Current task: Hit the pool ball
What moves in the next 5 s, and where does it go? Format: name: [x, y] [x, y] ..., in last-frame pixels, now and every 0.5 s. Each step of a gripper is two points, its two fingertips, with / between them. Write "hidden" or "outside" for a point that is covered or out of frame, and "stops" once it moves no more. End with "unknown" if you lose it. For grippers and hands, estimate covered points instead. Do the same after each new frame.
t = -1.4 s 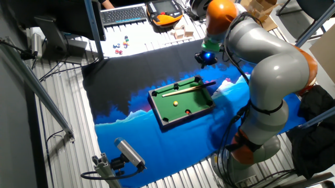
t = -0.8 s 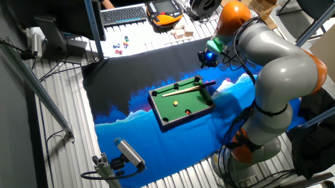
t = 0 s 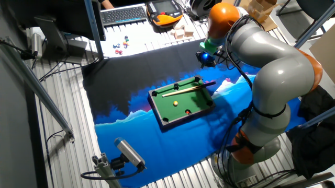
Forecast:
gripper: [202, 67]/[202, 67] [202, 67]/[202, 67] [202, 67]/[202, 67] [202, 67]/[202, 67] [202, 69]/[203, 70] [201, 74]/[203, 76] [201, 77]/[203, 80] [201, 79]/[203, 82] stops

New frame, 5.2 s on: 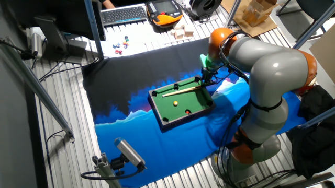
wooden pool cue: [189, 89] [189, 89] [189, 89] [189, 89] [189, 90] [190, 90] [190, 91] [192, 88] [195, 84] stops
gripper: [202, 79]/[203, 83] [202, 79]/[204, 84] [202, 81]/[204, 88] [202, 83]/[205, 89] [202, 85]/[204, 89] [203, 86]/[204, 88] [203, 85]/[205, 87] [205, 79]/[206, 81] [205, 74]/[207, 77] [205, 73]/[207, 75] [206, 72]/[208, 74]

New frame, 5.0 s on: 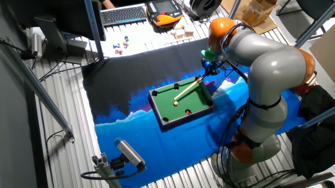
wooden pool cue: [195, 83] [196, 83] [196, 83] [196, 82] [195, 83] [194, 85] [195, 84] [194, 85] [190, 87] [188, 90] [186, 91]
yellow pool ball: [175, 103] [175, 103] [175, 103] [175, 103] [175, 105] [174, 106] [175, 109] stops
gripper: [206, 72]/[208, 74] [206, 71]/[208, 73] [206, 70]/[208, 72] [206, 70]/[208, 72] [205, 70]/[208, 71] [204, 72]/[206, 74] [202, 74]/[204, 76] [204, 71]/[206, 73] [202, 75]/[204, 77] [199, 79]/[201, 81] [197, 81]/[199, 83]

